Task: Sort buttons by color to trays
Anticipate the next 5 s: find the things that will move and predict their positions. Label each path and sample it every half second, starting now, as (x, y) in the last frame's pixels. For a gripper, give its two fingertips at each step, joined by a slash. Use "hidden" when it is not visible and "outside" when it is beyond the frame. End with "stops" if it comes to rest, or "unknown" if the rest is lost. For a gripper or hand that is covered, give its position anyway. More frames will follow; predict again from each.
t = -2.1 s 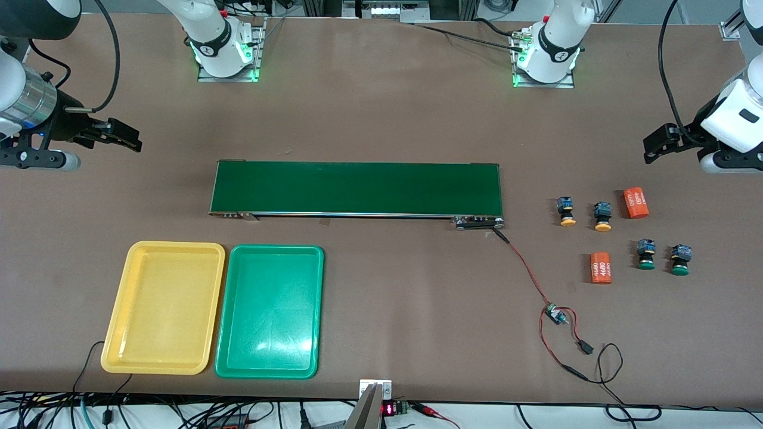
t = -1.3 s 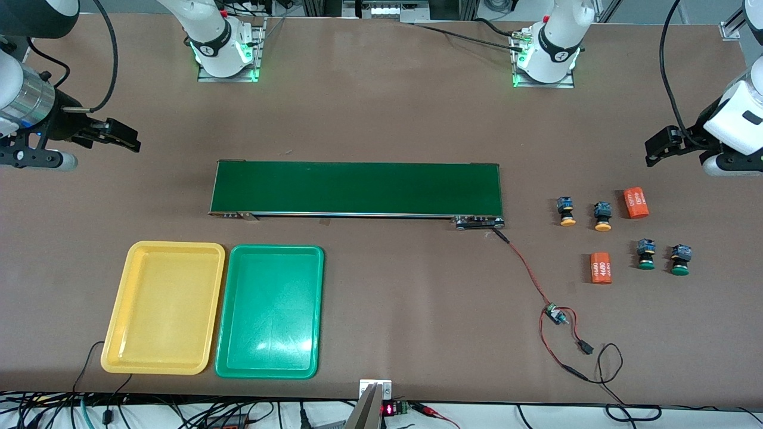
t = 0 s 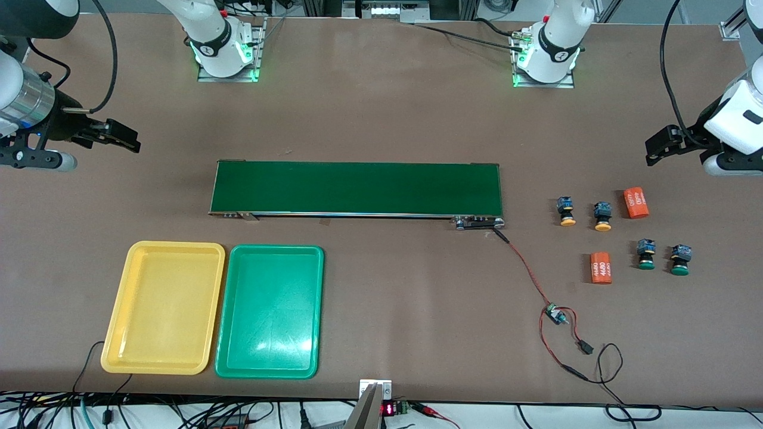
orange cylinder with white text: (601, 268) (601, 268) (601, 268) (601, 268) (601, 268) (601, 268) (601, 268) (601, 270) (596, 263) hidden (469, 194)
robot's left gripper: (649, 162)/(699, 161) (650, 162)/(699, 162) (648, 166)/(697, 165) (637, 181)/(683, 180) (614, 223)/(654, 223) (606, 249)/(643, 252) (594, 263)/(627, 269) (592, 272)/(609, 275) (585, 262)/(604, 267) (514, 202)/(529, 213) (473, 185)/(478, 202)

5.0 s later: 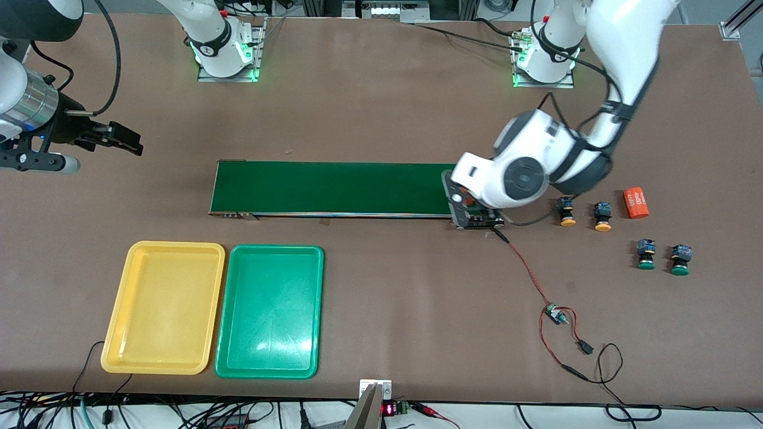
orange cylinder with white text: (469, 194) (459, 191) (450, 187) (441, 185) (434, 185) (426, 185) (418, 185) (411, 185) (405, 185) (398, 185) (391, 185)
robot's left gripper: (473, 185)/(478, 202) (449, 178)/(450, 195) (456, 172)/(458, 204) (508, 181)/(528, 212) (551, 200)/(585, 214) (567, 205)/(603, 217) (552, 206)/(586, 209) (547, 208)/(576, 210) (552, 207)/(566, 207) (555, 205)/(566, 205) (509, 188)/(520, 189)
robot's right gripper: (96, 148)/(139, 151) (96, 148)/(139, 151) (96, 148)/(139, 152) (97, 148)/(139, 152) (97, 148)/(140, 152) (102, 150)/(145, 153) (108, 152)/(150, 155) (147, 148)/(184, 150) (202, 131)/(239, 138) (232, 134)/(267, 139) (249, 145)/(282, 151)

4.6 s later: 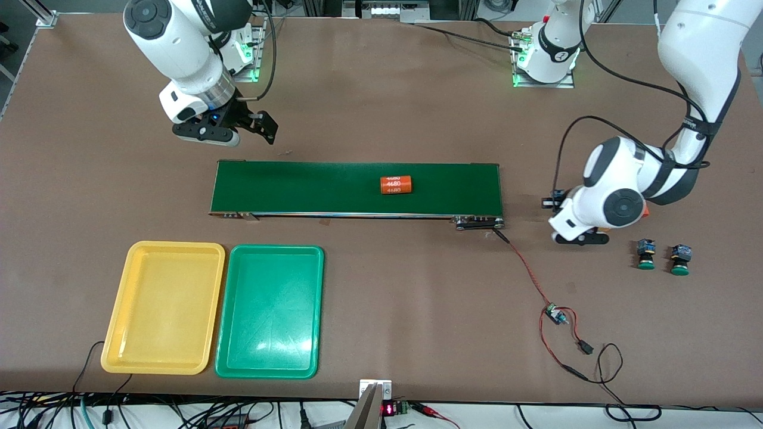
orange cylinder with white text: (396, 185) (389, 185) (382, 186) (375, 186) (368, 186) (361, 186) (354, 186) (347, 186) (339, 185) (332, 185) (324, 185)
yellow push button: hidden hidden hidden (460, 186) (456, 186) (449, 186) (442, 186) (435, 186) (428, 186) (421, 186) (414, 186)
yellow push button: hidden hidden (602, 216) (602, 216) (602, 216) (602, 216) (602, 216) (602, 216) (600, 215) (576, 208) hidden
robot's left gripper: (549, 201)/(561, 201) (497, 186)/(508, 187) (463, 181)/(483, 183) (486, 181)/(522, 183) (555, 203)/(595, 204) (606, 209)/(643, 210) (598, 214)/(631, 217) (590, 215)/(620, 219) (596, 215)/(609, 217) (571, 205)/(585, 208) (487, 186)/(501, 189)
robot's right gripper: (237, 137)/(271, 142) (253, 145)/(285, 151) (256, 147)/(288, 152) (250, 150)/(284, 153) (251, 153)/(286, 153) (252, 155)/(287, 155) (256, 154)/(290, 154) (259, 154)/(294, 154) (276, 161)/(309, 159) (281, 166)/(314, 165) (280, 166)/(312, 166)

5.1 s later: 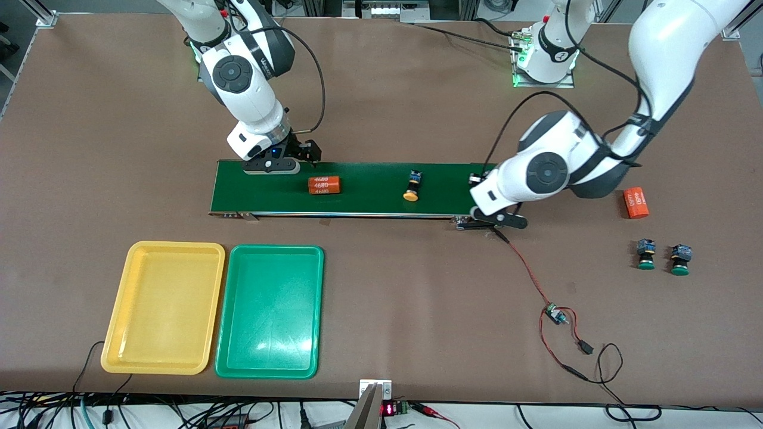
orange cylinder with white text: (323, 185) (316, 185) (309, 185) (302, 185) (295, 185) (288, 185) (281, 185) (273, 185) (267, 185) (260, 185) (252, 184)
yellow push button: (412, 186) (405, 186) (398, 186) (391, 186) (383, 186) (376, 186) (369, 186) (362, 186) (355, 186) (348, 186) (341, 186)
yellow push button: hidden hidden (461, 188) (453, 188) (445, 188) (438, 188) (432, 188) (425, 188) (418, 188) (411, 188) (403, 188)
orange cylinder with white text: (635, 203) (635, 203) (635, 203) hidden (635, 203) (635, 203) (635, 203) (635, 203) (618, 206) (600, 210) (551, 211)
robot's left gripper: (478, 185)/(492, 188) (463, 186)/(482, 189) (488, 191)/(525, 194) (542, 207)/(583, 210) (604, 220)/(647, 225) (628, 207)/(666, 211) (628, 198)/(662, 202) (619, 201)/(643, 202) (621, 204)/(637, 205) (592, 209)/(609, 214) (550, 207)/(561, 221)
robot's right gripper: (280, 166)/(313, 166) (280, 167)/(312, 167) (280, 167)/(312, 167) (280, 167)/(312, 167) (279, 167)/(311, 167) (280, 167)/(313, 168) (287, 170)/(319, 170) (289, 171)/(321, 171) (289, 171)/(321, 171) (291, 171)/(323, 171) (291, 177)/(323, 178)

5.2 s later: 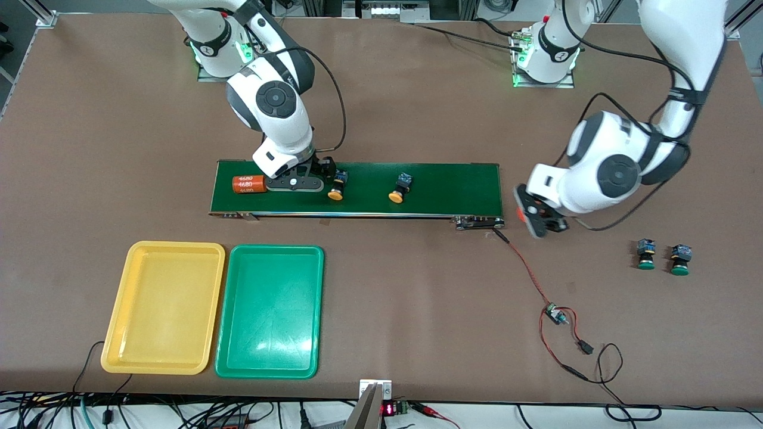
orange cylinder with white text: (248, 184) (242, 184) (234, 184) (226, 185) (218, 186) (209, 188) (187, 216) stops
yellow push button: (337, 186) (330, 186) (323, 186) (316, 186) (308, 186) (272, 203) (202, 221) (165, 238) (159, 254) (153, 271) (151, 277)
yellow push button: (399, 188) (393, 188) (385, 188) (377, 187) (369, 187) (361, 187) (354, 187) (347, 187) (339, 187) (332, 187) (325, 187)
orange cylinder with white text: (528, 209) (480, 186) (470, 186) (461, 185) (452, 185) (444, 185) (436, 185) (429, 185) (422, 185) (414, 185) (407, 185)
green push button: (646, 254) (646, 254) (646, 254) (646, 254) (646, 254) (646, 254) (646, 254) (646, 254) (646, 254) (646, 254) (628, 247)
robot's left gripper: (531, 201)/(539, 218) (479, 178)/(481, 195) (469, 174)/(472, 195) (493, 177)/(502, 209) (542, 191)/(564, 220) (583, 202)/(617, 219) (621, 213)/(658, 218) (627, 236)/(662, 240) (628, 244)/(663, 250) (626, 245)/(656, 251) (635, 251)/(647, 254)
robot's right gripper: (291, 178)/(324, 179) (295, 179)/(328, 183) (302, 177)/(333, 183) (303, 178)/(332, 184) (307, 186)/(318, 189) (273, 197)/(285, 200) (197, 216)/(210, 217) (148, 244)/(161, 245) (135, 269)/(148, 269) (138, 273)/(155, 273) (124, 268)/(161, 269)

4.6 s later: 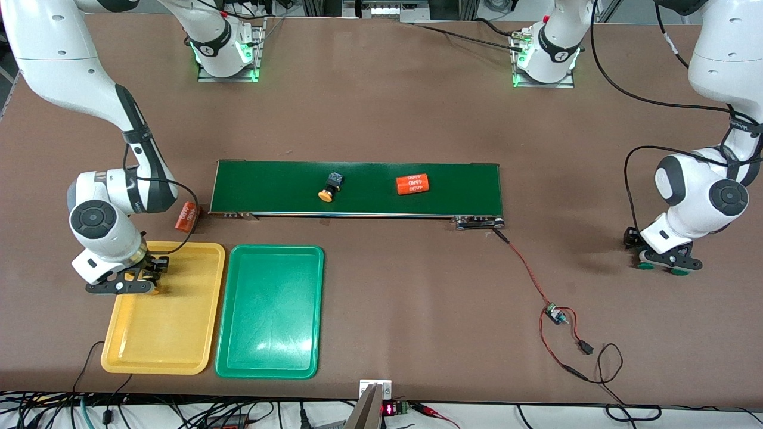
yellow push button: (330, 187) (323, 187) (316, 187) (309, 187) (302, 187) (295, 187) (288, 187) (280, 187) (274, 188) (268, 193) (248, 203)
orange cylinder with white text: (412, 185) (406, 185) (399, 185) (391, 185) (384, 186) (377, 186) (370, 186) (362, 186) (354, 186) (347, 185) (339, 185)
green push button: (646, 254) (621, 244) (596, 234) (545, 219) (493, 203) (453, 192) (444, 191) (436, 191) (428, 191) (421, 191) (413, 191)
robot's left gripper: (627, 246)/(651, 251) (637, 252)/(649, 255) (596, 227)/(608, 230) (501, 197)/(512, 199) (458, 179)/(469, 181) (443, 185)/(459, 187) (468, 188)/(501, 189) (566, 214)/(600, 217) (623, 237)/(661, 245) (664, 252)/(701, 265) (672, 257)/(707, 269)
robot's right gripper: (134, 273)/(157, 273) (129, 260)/(165, 262) (165, 227)/(199, 237) (211, 206)/(245, 218) (234, 194)/(266, 204) (255, 181)/(285, 193) (265, 177)/(294, 188) (266, 177)/(294, 189) (272, 183)/(288, 190) (271, 186)/(283, 191) (249, 198)/(263, 201)

